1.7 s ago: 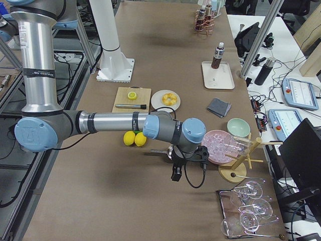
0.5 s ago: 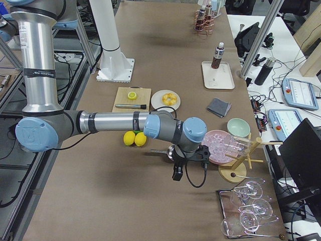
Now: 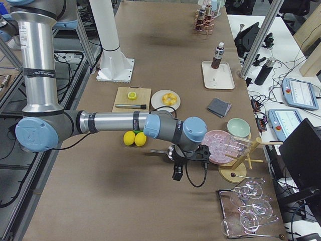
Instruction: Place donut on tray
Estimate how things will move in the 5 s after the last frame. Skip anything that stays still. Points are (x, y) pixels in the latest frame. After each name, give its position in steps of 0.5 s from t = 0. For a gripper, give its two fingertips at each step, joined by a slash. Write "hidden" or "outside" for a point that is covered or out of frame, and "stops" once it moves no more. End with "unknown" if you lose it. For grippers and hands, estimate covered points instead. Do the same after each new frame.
black gripper: (176, 180)/(178, 177) (177, 180)/(179, 176) (178, 179)/(180, 175) (179, 179)/(181, 175) (179, 178)/(181, 175) (181, 174)/(182, 171) (189, 160)/(190, 156) (188, 141)/(189, 138) (185, 123)/(187, 120) (176, 119)/(177, 115) (168, 121)/(169, 117)

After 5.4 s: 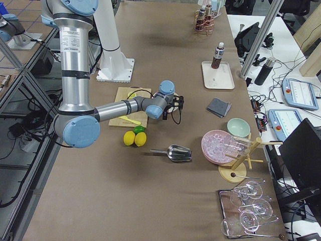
white plate: (166, 101) (166, 101) (166, 101) (168, 97) (177, 86) (194, 82) (209, 79) (212, 78) (215, 78) stops
yellow glazed donut: (170, 99) (170, 99) (170, 99) (172, 95) (181, 85) (198, 82) (213, 78) (216, 78) (219, 78) stops
black gripper: (165, 119)/(166, 116) (164, 118)/(165, 114) (163, 116)/(164, 113) (165, 110)/(166, 108) (173, 99)/(174, 97) (190, 95)/(191, 92) (205, 90)/(206, 88) (208, 87)/(209, 85) (212, 85)/(213, 83) (214, 82)/(215, 80) (215, 82)/(216, 80)

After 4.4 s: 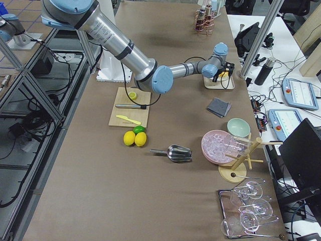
black gripper: (214, 82)/(215, 80) (215, 82)/(216, 80) (216, 82)/(217, 79) (216, 82)/(217, 79) (208, 94)/(209, 91) (200, 106)/(200, 102) (191, 124)/(192, 121) (183, 154)/(183, 151) (180, 168)/(181, 165) (179, 173)/(180, 169) (179, 173)/(180, 169)

